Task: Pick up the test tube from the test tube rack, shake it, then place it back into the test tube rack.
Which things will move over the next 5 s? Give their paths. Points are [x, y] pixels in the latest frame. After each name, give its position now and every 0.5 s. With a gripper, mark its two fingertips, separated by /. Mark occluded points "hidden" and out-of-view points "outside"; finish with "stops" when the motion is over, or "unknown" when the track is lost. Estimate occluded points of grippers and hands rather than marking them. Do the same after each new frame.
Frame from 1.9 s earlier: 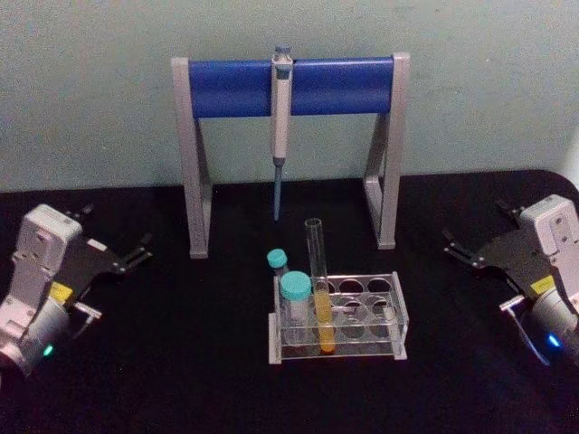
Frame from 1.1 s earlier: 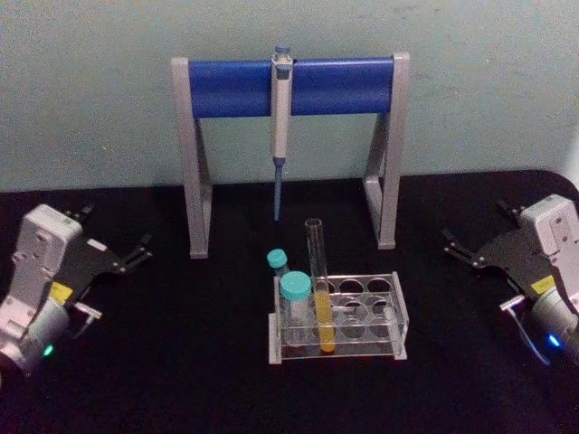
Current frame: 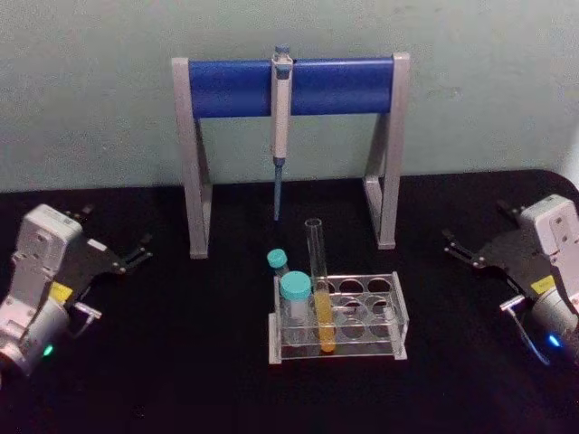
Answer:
robot's right gripper: [449, 232]/[501, 203] [449, 232]/[501, 203] [447, 233]/[499, 205] [412, 251]/[463, 222] [356, 269]/[403, 237] [317, 277]/[360, 242] [295, 269]/[337, 233] [293, 271]/[334, 235] [293, 272]/[334, 237] [297, 267]/[328, 240] [309, 258]/[320, 248]

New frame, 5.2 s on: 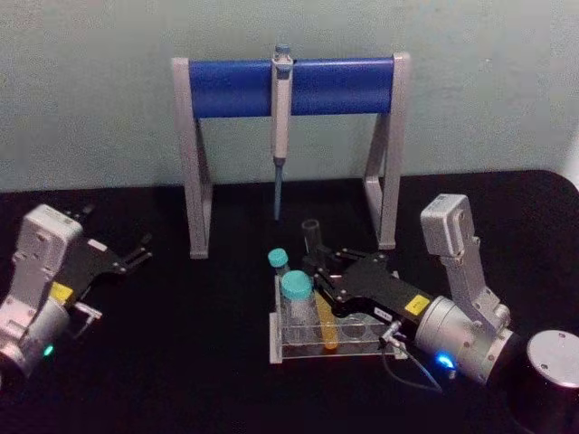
glass test tube with orange liquid: [321, 284] [322, 279] [329, 271] [336, 255] [342, 221] [355, 193] [367, 194] [369, 227] [347, 209] [356, 190] [370, 187]
robot's right gripper: [310, 258]/[319, 249] [311, 253]/[321, 244] [324, 249]/[335, 241] [331, 233]/[342, 224] [341, 186]/[353, 177] [348, 167]/[359, 159] [371, 162]/[384, 154] [371, 200]/[383, 192] [339, 181]/[350, 174] [356, 164]/[367, 157] [371, 162]/[383, 155]

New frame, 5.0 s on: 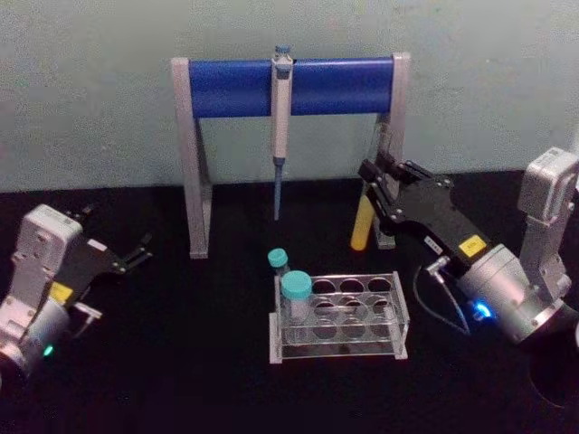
glass test tube with orange liquid: [370, 187] [394, 203] [353, 237] [345, 199] [369, 196] [391, 199] [372, 237] [337, 212] [360, 195] [365, 191] [365, 192]
robot's right gripper: [371, 162]/[383, 155] [392, 179]/[404, 172] [352, 206]/[363, 197] [343, 174]/[355, 166] [362, 166]/[374, 159] [388, 176]/[401, 168] [367, 211]/[379, 202] [334, 187]/[346, 178] [361, 168]/[373, 160] stops

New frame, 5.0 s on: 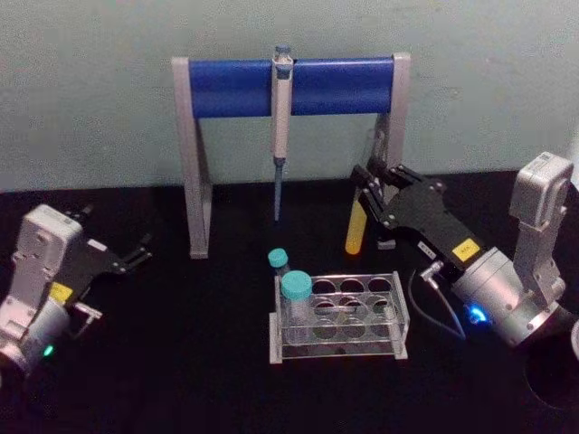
glass test tube with orange liquid: [365, 192] [361, 196] [351, 223] [342, 242] [338, 251] [335, 260] [332, 270] [329, 278] [328, 283] stops
robot's right gripper: [362, 167]/[374, 160] [358, 173]/[370, 165] [351, 197]/[361, 188] [341, 216]/[351, 207] [337, 226]/[347, 217] [332, 236]/[341, 227] [328, 245]/[337, 237] [325, 253]/[334, 245] [323, 258]/[333, 250] stops

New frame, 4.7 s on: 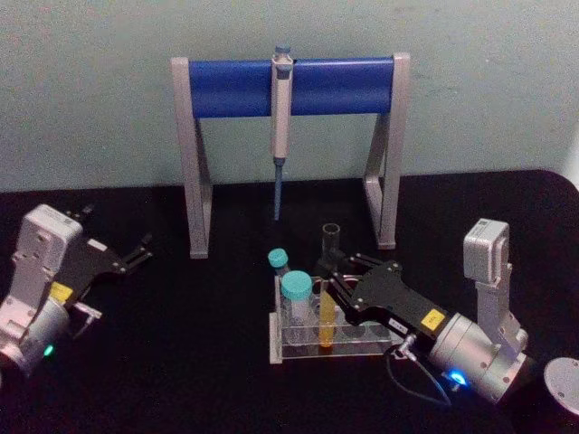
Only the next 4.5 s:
robot's right gripper: [323, 260]/[333, 252] [316, 264]/[337, 246] [308, 273]/[346, 239] [307, 270]/[346, 235] [335, 209]/[383, 172] [420, 186]/[480, 168] [408, 251]/[460, 235] [408, 264]/[459, 250] stops

